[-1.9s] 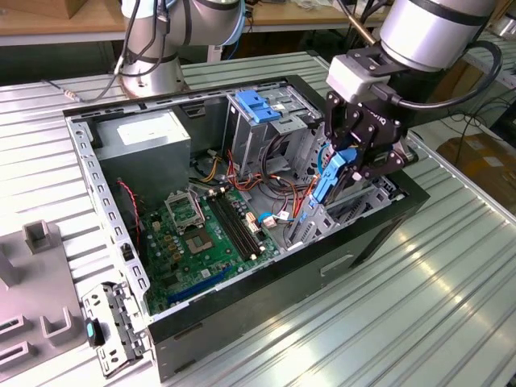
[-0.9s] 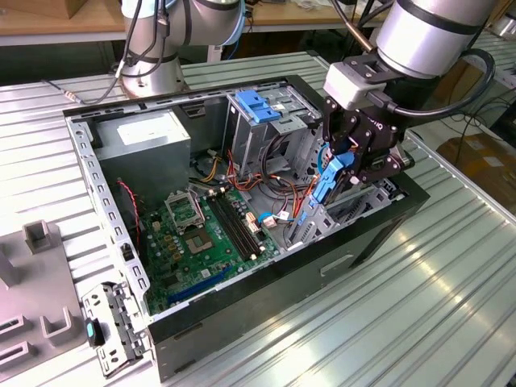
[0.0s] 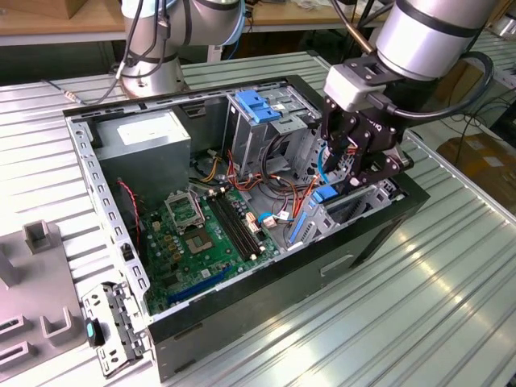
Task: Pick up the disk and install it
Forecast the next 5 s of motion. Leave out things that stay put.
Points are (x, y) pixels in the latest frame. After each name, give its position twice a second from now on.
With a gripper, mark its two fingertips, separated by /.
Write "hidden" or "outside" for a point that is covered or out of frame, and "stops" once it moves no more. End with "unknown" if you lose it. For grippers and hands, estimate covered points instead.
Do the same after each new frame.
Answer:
gripper: (330, 169)/(346, 187) (336, 173)/(346, 184) (345, 178)/(345, 178) (345, 178)/(345, 178) (345, 178)/(345, 178) (345, 178)/(345, 179) (354, 172)/(354, 172) (365, 167)/(365, 167) (371, 164)/(371, 164) (373, 161)/(373, 162) (374, 160)/(374, 161)

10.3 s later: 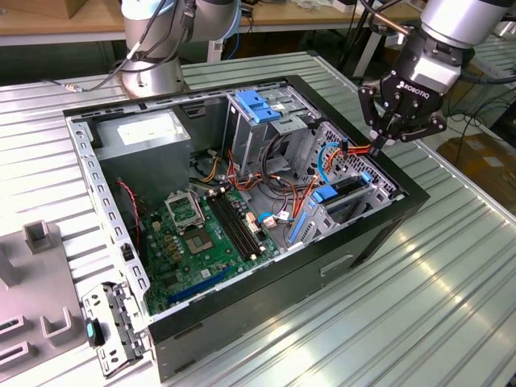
gripper: (374, 149)/(374, 149) (375, 146)/(375, 146) (375, 142)/(375, 142) (373, 139)/(378, 141) (371, 138)/(380, 141) (372, 138)/(381, 142) (372, 139)/(381, 142) stops

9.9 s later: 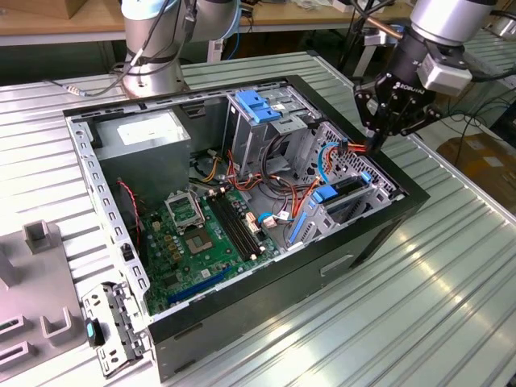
gripper: (370, 146)/(374, 147) (367, 147)/(371, 148) (366, 147)/(370, 148) (366, 147)/(370, 149) (366, 147)/(370, 149) (364, 148)/(368, 150) (363, 149)/(367, 151) (362, 149)/(366, 151) stops

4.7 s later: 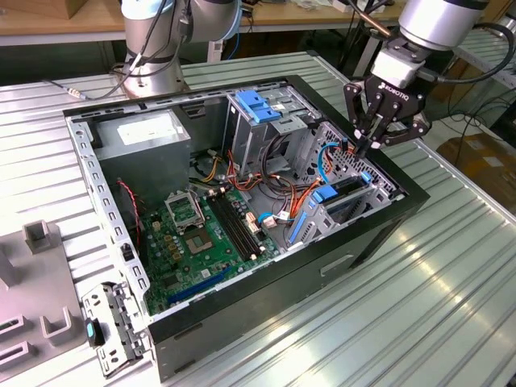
power cable with black connector: (349, 150) (348, 152) (348, 153) (347, 154) (347, 154) (346, 155) (345, 155) (345, 155) stops
gripper: (360, 150)/(363, 152) (360, 152)/(364, 154) (361, 153)/(364, 156) (360, 154)/(364, 157) (359, 155)/(363, 157) (358, 155)/(361, 158) (358, 156)/(361, 158) (359, 157)/(362, 160) (358, 158)/(361, 161) (356, 160)/(359, 163) (358, 164)/(361, 167)

